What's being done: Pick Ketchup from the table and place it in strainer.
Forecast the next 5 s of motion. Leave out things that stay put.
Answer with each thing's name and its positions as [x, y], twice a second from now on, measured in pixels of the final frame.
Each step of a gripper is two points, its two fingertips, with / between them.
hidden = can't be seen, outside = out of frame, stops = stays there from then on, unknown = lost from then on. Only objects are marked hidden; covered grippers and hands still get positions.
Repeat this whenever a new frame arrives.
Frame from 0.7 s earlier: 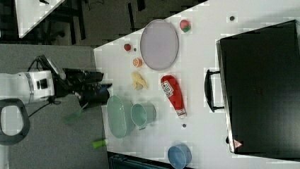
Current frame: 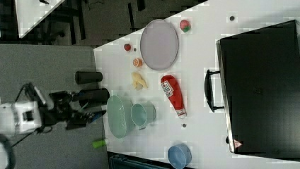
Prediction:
red ketchup bottle: [173, 94] [173, 94] [173, 94] [173, 94] [173, 94] [165, 94] [155, 93] [136, 98] [111, 105] [109, 108] [110, 110]
robot gripper: [105, 112]/[92, 96] [140, 106]/[131, 102] [157, 102]/[149, 101] [167, 98]/[158, 98] [177, 94]/[167, 94] [172, 94]/[162, 94] [163, 94]/[153, 94] [145, 98]/[135, 98] [119, 107]/[110, 107] [116, 111]/[107, 111] [117, 114]/[108, 114]

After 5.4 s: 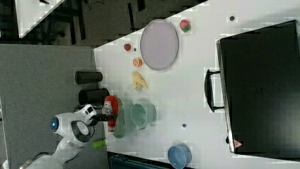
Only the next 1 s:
red ketchup bottle: [111, 112] [115, 112] [119, 112]
robot gripper: [117, 117]/[109, 116] [109, 114]/[100, 112] [100, 112]/[91, 108]

